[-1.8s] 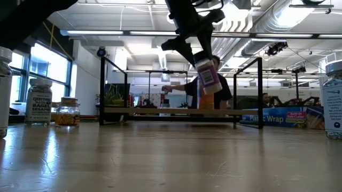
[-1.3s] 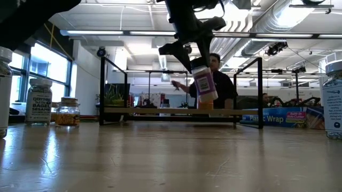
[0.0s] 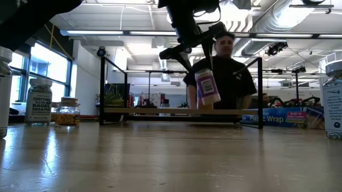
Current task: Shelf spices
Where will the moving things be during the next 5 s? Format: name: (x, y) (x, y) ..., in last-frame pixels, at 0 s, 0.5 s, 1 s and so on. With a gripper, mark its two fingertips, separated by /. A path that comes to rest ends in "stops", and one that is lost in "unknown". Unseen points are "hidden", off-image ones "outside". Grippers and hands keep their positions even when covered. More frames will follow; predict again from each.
purple-label spice bottle: (206, 83) (207, 85) (207, 87) (207, 87) (208, 88) (212, 88) stops
robot's left gripper: (195, 75)/(210, 69) (193, 75)/(211, 69) (200, 68)/(217, 60) (191, 66)/(199, 61) (204, 71)/(210, 68) (193, 60)/(198, 57) (193, 78)/(198, 77) (184, 81)/(189, 80) (190, 79)/(195, 77) (193, 84)/(198, 82) (189, 84)/(194, 82)

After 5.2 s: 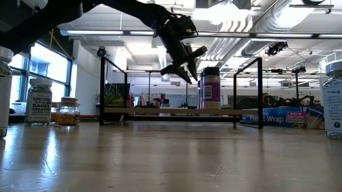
bagel sesame seasoning jar: (338, 100) (338, 100) (338, 100) (338, 100) (338, 100) (338, 100) (338, 100) (330, 94) (292, 64) (254, 33) (215, 19)
robot's left gripper: (192, 82)/(197, 80) (188, 82)/(193, 80) (193, 64)/(198, 63) (192, 59)/(196, 57) (197, 57)/(201, 55) (170, 45)/(174, 41) (139, 24)/(142, 19) (119, 20)/(121, 14) (119, 20)/(121, 13) (118, 17)/(121, 10) (104, 7)/outside
robot's right gripper: outside outside outside outside outside outside outside outside outside/(338, 95) (328, 45)/(316, 61) outside/(198, 4)

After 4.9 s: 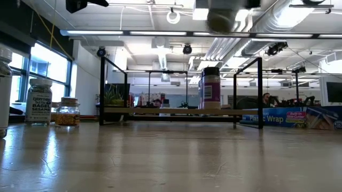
bagel sesame seasoning jar: (223, 9) (179, 58) (175, 78) (182, 91) stops
robot's left gripper: (109, 5)/outside (95, 10)/(96, 3) (102, 9)/(104, 1) (112, 12)/(114, 4) (113, 13)/(115, 6) (146, 23)/(149, 16) (175, 51)/(181, 44) (181, 69)/(186, 68) (180, 72)/(184, 69) (181, 80)/(186, 79) (181, 80)/(183, 79)
robot's right gripper: outside/(221, 3) (168, 50)/(173, 56) (181, 82)/(182, 85) (174, 83)/(176, 86) (168, 39)/(174, 44) outside outside outside outside outside outside

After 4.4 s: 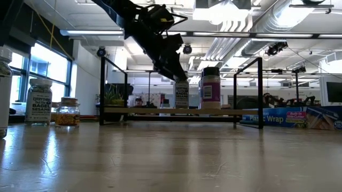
bagel sesame seasoning jar: (181, 91) (180, 90) (175, 91) (171, 94) stops
robot's left gripper: (181, 80)/(186, 79) (181, 80)/(184, 79) (173, 80)/(174, 79) (172, 87)/(173, 87) (172, 87)/(173, 87) (170, 75)/(172, 75) (142, 39)/(147, 32) (61, 35)/(72, 31) (32, 64)/(49, 67) (34, 86)/(49, 89) (35, 87)/(42, 88)

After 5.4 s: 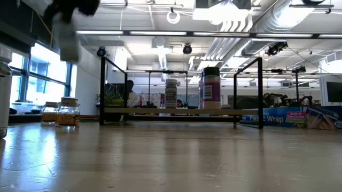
bagel sesame seasoning jar: (66, 38) (153, 14) (169, 83) (169, 87) (170, 90) stops
robot's left gripper: (64, 34)/(68, 23) (147, 19)/(150, 3) (168, 73)/(167, 71) (167, 81)/(165, 82) (170, 81)/(171, 82) (170, 81)/(171, 82) (170, 80)/(171, 82) (172, 76)/(173, 77) (161, 48)/(166, 42) outside (33, 35)/outside

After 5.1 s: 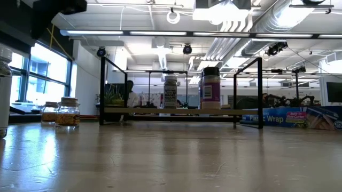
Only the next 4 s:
bagel sesame seasoning jar: (1, 93) (1, 93) (0, 91) (40, 86) (106, 79) (173, 72) (171, 79) (170, 84) (170, 86)
robot's left gripper: (37, 41)/outside (26, 57)/outside (8, 74)/outside (14, 63)/outside (140, 20)/(141, 5) (172, 62)/(174, 58) (170, 72)/(171, 69) (172, 72)/(174, 70) (171, 75)/(173, 73)

